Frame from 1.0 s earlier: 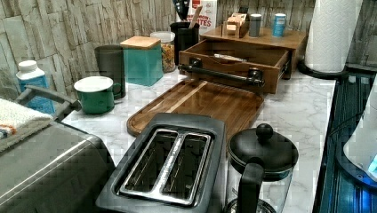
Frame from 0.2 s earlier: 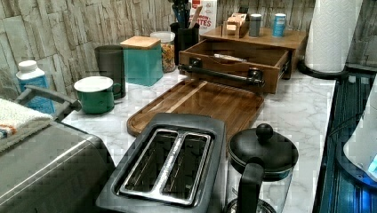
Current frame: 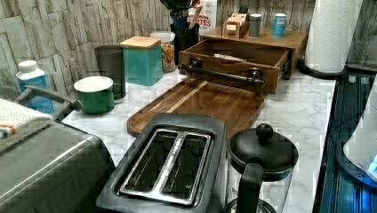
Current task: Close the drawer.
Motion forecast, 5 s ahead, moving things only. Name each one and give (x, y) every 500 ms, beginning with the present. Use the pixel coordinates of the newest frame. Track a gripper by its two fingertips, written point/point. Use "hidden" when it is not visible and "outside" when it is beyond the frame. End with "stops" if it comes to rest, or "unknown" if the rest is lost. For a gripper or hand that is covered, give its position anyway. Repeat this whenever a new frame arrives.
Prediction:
wooden drawer with black handle: (234, 64) (234, 64) (234, 64) (234, 64) (234, 64) (235, 63) (236, 62) (238, 60) (242, 57) (248, 52) (250, 50)
black robot gripper: (180, 35)/(183, 34) (182, 53)/(185, 52) (189, 73)/(192, 72) (194, 82)/(198, 81) (199, 90)/(203, 90) (205, 96)/(209, 95) (213, 90)/(217, 89) (217, 83)/(221, 83) (220, 78)/(224, 78) (228, 70)/(231, 69) (232, 65)/(235, 65)

